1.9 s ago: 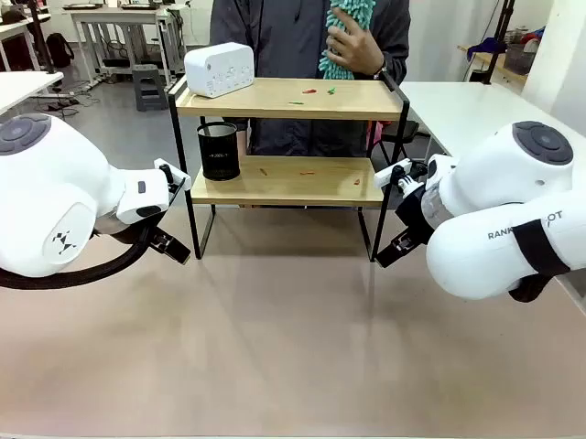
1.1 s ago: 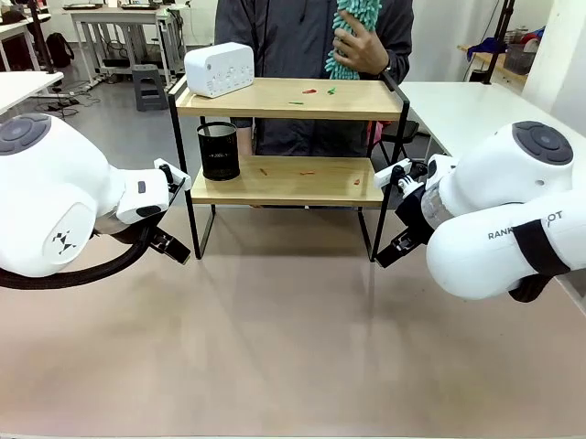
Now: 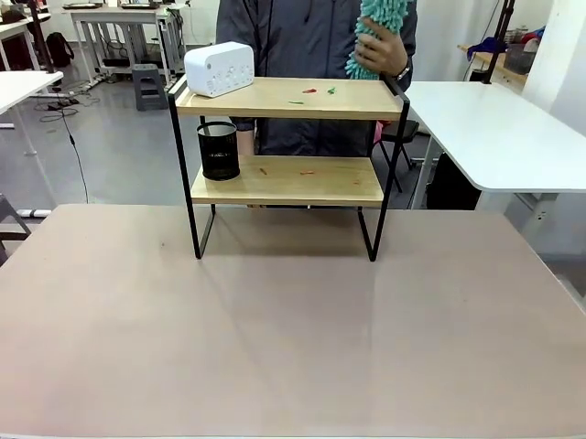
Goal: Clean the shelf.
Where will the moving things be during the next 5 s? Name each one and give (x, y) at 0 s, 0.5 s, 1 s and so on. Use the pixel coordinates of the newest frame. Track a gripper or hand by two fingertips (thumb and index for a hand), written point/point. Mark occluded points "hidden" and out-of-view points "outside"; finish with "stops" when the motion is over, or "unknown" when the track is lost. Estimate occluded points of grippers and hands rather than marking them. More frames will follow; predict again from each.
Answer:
turquoise microfiber duster: (381, 27) (461, 81) (462, 97) (462, 113) (462, 126) (462, 128) (462, 128) (459, 132) (477, 134) (534, 188) (547, 206)
hand on the right: (394, 27)/(363, 19) (427, 94)/(421, 105) (434, 96)/(424, 112) (440, 98)/(428, 120) (446, 100)/(430, 126) (446, 100)/(430, 127) (444, 101)/(429, 128) (446, 109)/(430, 134) (398, 175)/(401, 187) (349, 187)/(355, 200) outside
robot's right gripper: outside outside outside (584, 208)/outside (500, 164)/(501, 115) (475, 157)/(474, 120) (472, 149)/(471, 128) (474, 143)/(473, 136) (487, 144)/(486, 138) outside outside

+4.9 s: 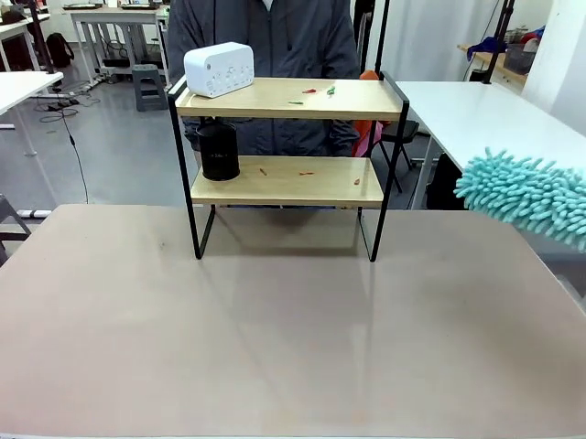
turquoise microfiber duster: (548, 206) (545, 207) (545, 207) (524, 145) (502, 84) (480, 36) (451, 42) (423, 48) (410, 67) (365, 79) (394, 80)
white power strip: (220, 69) (220, 69) (220, 69) (247, 47) (273, 25) (298, 7) (315, 4) (331, 2) (348, 1) (349, 1) (342, 2)
red paper scrap: (309, 91) (309, 91) (309, 91) (309, 91) (309, 91) (309, 91) (309, 91) (309, 91) (309, 91) (279, 95) (235, 172)
crumpled green paper scrap: (331, 91) (331, 91) (331, 91) (331, 91) (331, 91) (331, 91) (331, 91) (331, 91) (331, 91) (288, 98) (260, 172)
hand on the left: outside outside outside outside outside outside outside (249, 196)/(245, 207) (264, 196)/(264, 207) (260, 196)/(259, 207) (259, 196)/(257, 207)
hand on the right: outside (300, 134)/(295, 149) (249, 57)/(246, 80) (271, 41)/(261, 55) (294, 25)/(275, 31) (314, 11)/(289, 10) (329, 5)/(301, 6) (344, 0)/(312, 3) (361, 0)/(333, 0) (363, 0)/(334, 0) (356, 0)/(327, 0)
robot's right gripper: outside outside outside outside outside (531, 77)/(523, 77) (528, 70)/(520, 71) (454, 69)/(447, 70) (438, 85)/(431, 86) (400, 96)/(394, 96) (412, 102)/(411, 101)

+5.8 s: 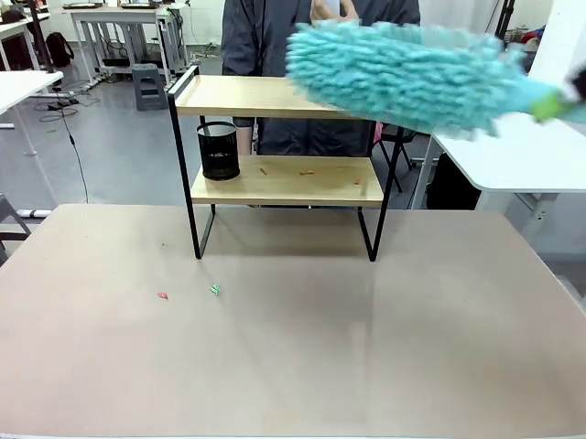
turquoise microfiber duster: (439, 82) (487, 127) (534, 172) (544, 181) (544, 181) (514, 186) (465, 193) (422, 194) (405, 174) (394, 176) (385, 187)
white power strip: (331, 3) (287, 33) (242, 63) (233, 69) stops
black mesh pen holder: (219, 151) (219, 151) (219, 151) (238, 107) (262, 53) (273, 32) (275, 32) (280, 32) (295, 27) (317, 22) (317, 19)
hand on the left: (257, 196)/(255, 207) (254, 170)/(243, 177) (251, 144)/(231, 148) (260, 93)/(240, 95) (272, 36)/(254, 37) (279, 13)/(263, 15) (282, 15)/(267, 17) (287, 15)/(273, 17) (303, 12)/(288, 11) (324, 7)/(311, 5) (325, 5)/(313, 2)
hand on the right: (345, 0)/(316, 0) (320, 22)/(297, 26) (294, 45)/(278, 52) (305, 95)/(297, 106) (325, 151)/(327, 167) outside outside outside outside outside outside
robot's right gripper: (530, 117)/(529, 115) outside outside outside outside outside (494, 225)/(488, 227) (474, 223)/(468, 225) (439, 195)/(433, 195) (416, 204)/(410, 204) (405, 216)/(398, 215)

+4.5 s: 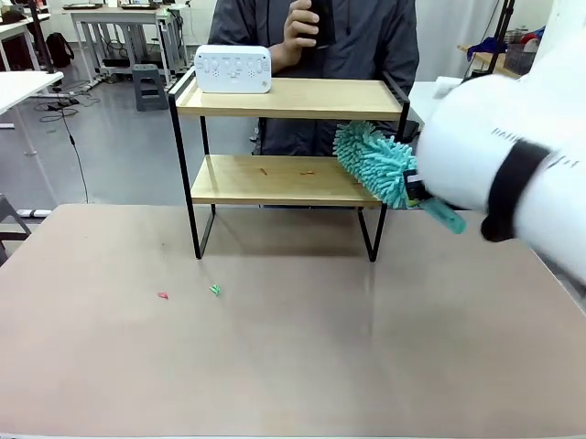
turquoise microfiber duster: (394, 176) (385, 187) (344, 176) (291, 178) (301, 175) (353, 166) (402, 139) (456, 116) (511, 93) (472, 125) (371, 192)
black mesh pen holder: (317, 22) (317, 19) (321, 28) (323, 30) (329, 32) (335, 33) (334, 33) (332, 32) (331, 31) (329, 31) (326, 30)
thin reddish paper scrap: (263, 172) (263, 172) (263, 172) (238, 179) (217, 185) (211, 187) stops
long orange paper scrap: (307, 173) (307, 173) (303, 173) (251, 183) (216, 222) (199, 280) stops
small orange paper scrap: (357, 182) hidden hidden hidden hidden (246, 348) stops
hand on the left: (324, 7)/(311, 5) (325, 5)/(313, 2) (331, 13)/(320, 11) (332, 14)/(320, 14) (338, 17)/(328, 17) (345, 18)/(336, 18) (344, 18)/(334, 19) (342, 18)/(332, 18) (341, 17)/(330, 16) (339, 16)/(327, 15) (335, 16)/(323, 15)
robot's right gripper: (416, 204)/(410, 204) (405, 216)/(398, 215) (362, 203)/(356, 203) (309, 202)/(304, 201) (314, 185)/(310, 185) (413, 194)/(412, 193) (448, 175)/(448, 174) outside outside (569, 151)/(568, 148) (437, 211)/(435, 211)

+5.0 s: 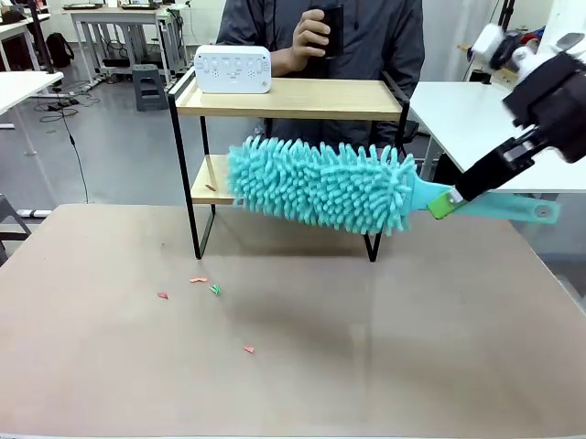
turquoise microfiber duster: (371, 192) (344, 189) (321, 180) (294, 181) (292, 201) (329, 205) (419, 185) (535, 157) (579, 129) (577, 117) (576, 117)
black mesh pen holder: (326, 30) (322, 30) (319, 31) (319, 32) (320, 31) (323, 33) (323, 35) (321, 36) (317, 45) (285, 87) (236, 147)
thin reddish paper scrap: (211, 187) (211, 187) (211, 187) hidden (166, 260) stops
hand on the left: (335, 16)/(323, 15) (331, 16)/(319, 15) (328, 16)/(315, 16) (328, 16)/(314, 16) (329, 16)/(316, 16) (332, 19)/(319, 18) (332, 21)/(319, 21) (330, 22)/(317, 22) (326, 30)/(314, 30) (299, 76)/(276, 73) (258, 144)/(215, 135)
robot's right gripper: (437, 211)/(435, 211) (414, 210)/(410, 211) (361, 196)/(356, 196) (332, 206)/(328, 206) (321, 213)/(317, 213) (410, 221)/(410, 222) (484, 202)/(484, 200) outside outside outside outside

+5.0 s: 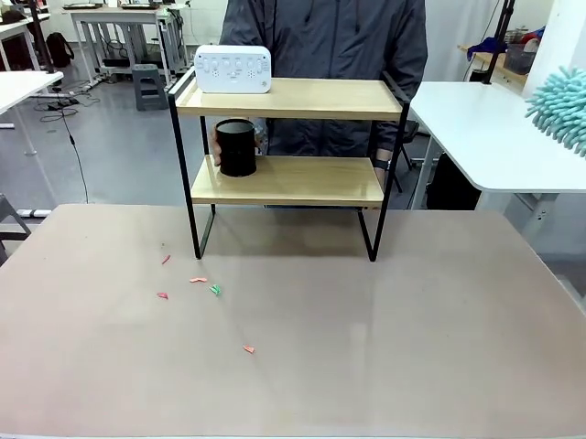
turquoise microfiber duster: (576, 117) (562, 109) (494, 69) (468, 143) (407, 225) (387, 229) (379, 215) (375, 210) (375, 212) (372, 213) (366, 214)
hand on the left: (258, 144)/(215, 135) (252, 157)/(213, 153) (260, 189)/(255, 204) (262, 195)/(258, 206) (264, 196)/(259, 207) outside outside outside outside outside outside
robot's left gripper: outside outside (35, 127)/(74, 152) (83, 153)/(116, 177) (155, 157)/(186, 170) (232, 188)/(262, 200) (216, 229)/(264, 240) (221, 254)/(254, 258) (231, 259)/(256, 259) (244, 261)/(252, 261) (215, 270)/(224, 268)
robot's right gripper: outside outside outside outside (538, 221)/(545, 221) (519, 212)/(525, 211) (501, 207)/(506, 205) (499, 204)/(504, 202) (498, 207)/(503, 205) (494, 203)/(524, 190) (523, 142)/(538, 103)

